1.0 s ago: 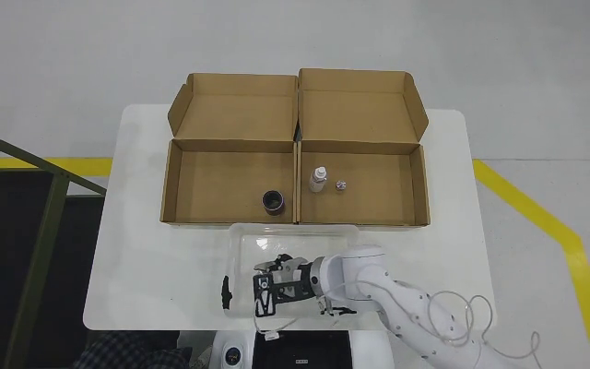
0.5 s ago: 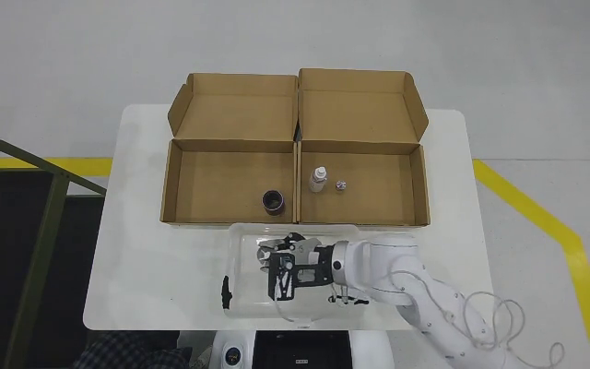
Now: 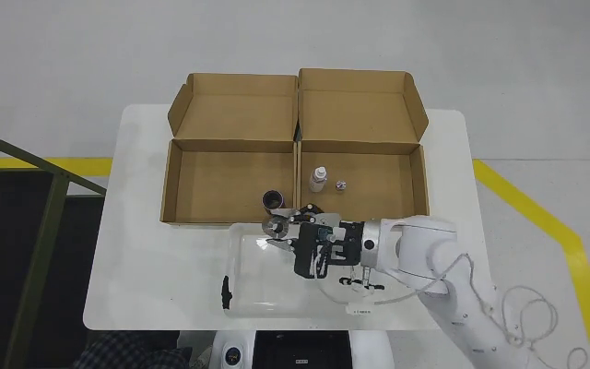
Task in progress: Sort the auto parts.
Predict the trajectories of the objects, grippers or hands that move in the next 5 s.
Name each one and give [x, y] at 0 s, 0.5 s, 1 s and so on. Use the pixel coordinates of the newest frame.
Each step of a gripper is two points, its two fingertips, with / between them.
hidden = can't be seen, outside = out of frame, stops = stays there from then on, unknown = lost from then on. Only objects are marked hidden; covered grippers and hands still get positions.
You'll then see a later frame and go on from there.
silver metal bushing: [275, 227] [276, 214] [277, 202] [277, 189] [276, 183] [275, 177] stops
robot's right gripper: [267, 236]/[271, 214] [288, 216]/[295, 193] [290, 206]/[296, 184] [270, 196]/[276, 177] [263, 180]/[268, 162] [266, 179]/[271, 163] [268, 178]/[272, 163] [268, 181]/[274, 160] [256, 181]/[263, 155] [260, 188]/[273, 152] [316, 190]/[362, 132]

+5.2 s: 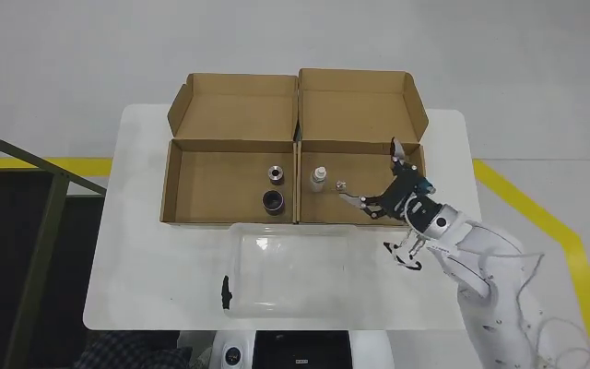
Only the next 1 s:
robot's right gripper: [338, 196]/[387, 140] [382, 208]/[437, 166] [414, 228]/[473, 192]

